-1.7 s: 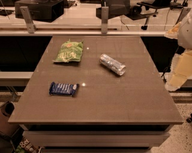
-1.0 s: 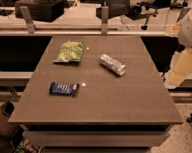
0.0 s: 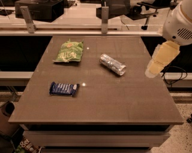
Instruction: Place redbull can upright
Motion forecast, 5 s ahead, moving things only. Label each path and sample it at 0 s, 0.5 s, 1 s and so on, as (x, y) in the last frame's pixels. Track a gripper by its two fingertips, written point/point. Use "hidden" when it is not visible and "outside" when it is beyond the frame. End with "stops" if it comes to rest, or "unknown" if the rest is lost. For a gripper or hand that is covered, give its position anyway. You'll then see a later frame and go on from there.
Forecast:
robot gripper with yellow fingers: (149, 75)/(158, 32) (138, 69)/(151, 33) (130, 65)/(144, 33) (123, 63)/(139, 34) (117, 62)/(135, 36) (111, 62)/(131, 40) (108, 64)/(129, 44) (106, 65)/(129, 47) (104, 67)/(130, 50) (103, 68)/(128, 51) (101, 68)/(126, 52)

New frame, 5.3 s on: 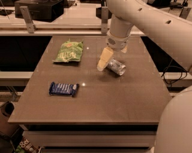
silver Red Bull can: (112, 65) (112, 65) (112, 65) (112, 65) (111, 65) (113, 64) (117, 61) (122, 56) (126, 50) (126, 45) (124, 42)
robot gripper with yellow fingers: (100, 69)/(124, 52) (103, 69)/(121, 56) (105, 69)/(118, 60) (107, 68)/(116, 61) (107, 68)/(115, 61) (108, 67)/(116, 60) (112, 64)/(120, 57) (116, 59)/(123, 53) (120, 53)/(126, 47) (120, 47)/(125, 41) (119, 45)/(123, 39)

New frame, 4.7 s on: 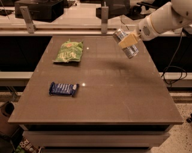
silver Red Bull can: (125, 43) (124, 42) (121, 42) (118, 43) (114, 44) (112, 45) (112, 46) (112, 48) (112, 49) stops
robot gripper with yellow fingers: (119, 46)/(125, 40) (118, 44)/(123, 38) (116, 44)/(120, 39) (113, 45)/(117, 39) (109, 46)/(114, 40) (108, 47)/(112, 41) (107, 48)/(112, 42) (107, 50)/(112, 44) (107, 51)/(112, 46) stops

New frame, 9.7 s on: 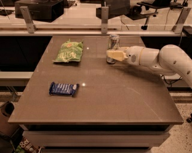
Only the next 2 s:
robot gripper with yellow fingers: (107, 53)/(112, 48) (106, 53)/(111, 48) (106, 53)/(110, 48) (104, 54)/(110, 48) (101, 57)/(109, 46)

